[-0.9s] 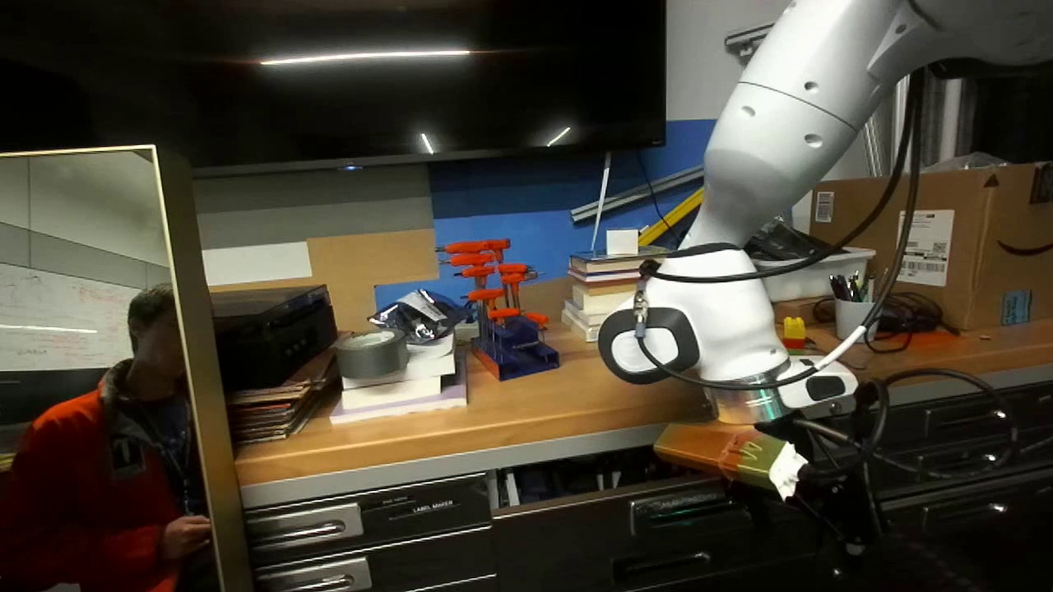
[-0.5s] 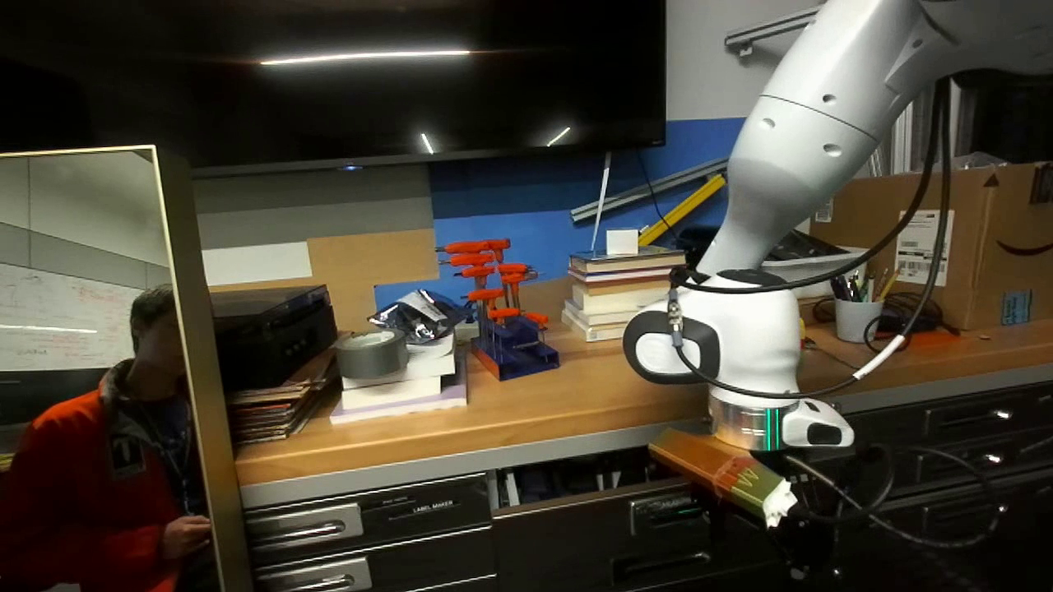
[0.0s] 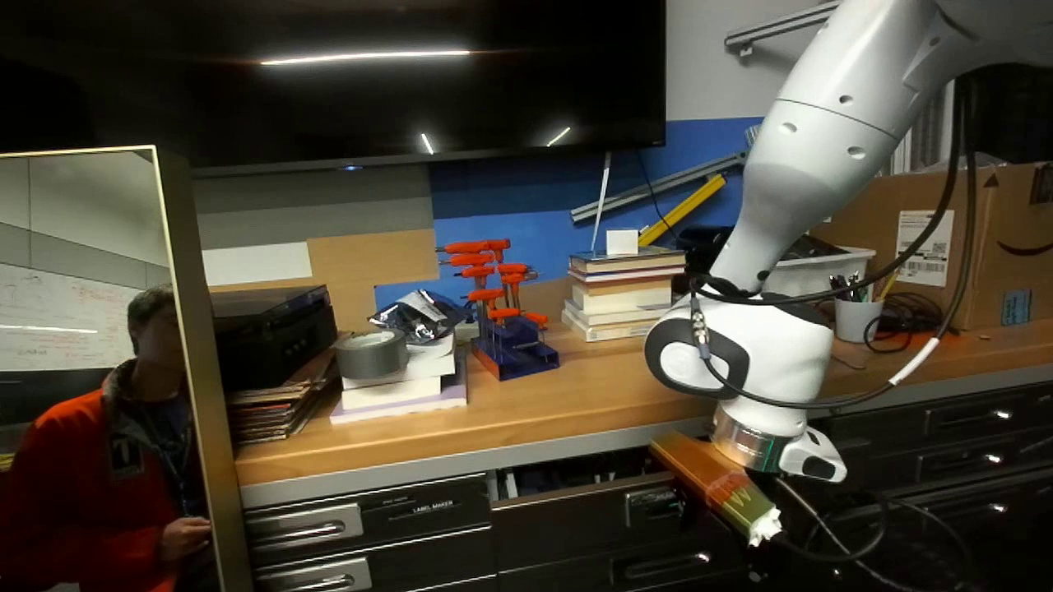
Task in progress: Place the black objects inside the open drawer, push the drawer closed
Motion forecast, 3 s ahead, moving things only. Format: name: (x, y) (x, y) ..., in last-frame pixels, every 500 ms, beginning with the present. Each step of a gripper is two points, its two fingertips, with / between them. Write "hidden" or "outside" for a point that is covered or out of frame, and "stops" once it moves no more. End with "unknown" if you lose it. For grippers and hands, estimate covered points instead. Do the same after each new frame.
black metal drawer: (676, 518) (664, 498) stops
gripper: (742, 584)/(687, 531) (702, 539)/(665, 486) (689, 533)/(654, 480) (728, 525)/(678, 478) (762, 485)/(686, 457) (751, 421)/(670, 413) (789, 339)/(715, 343)

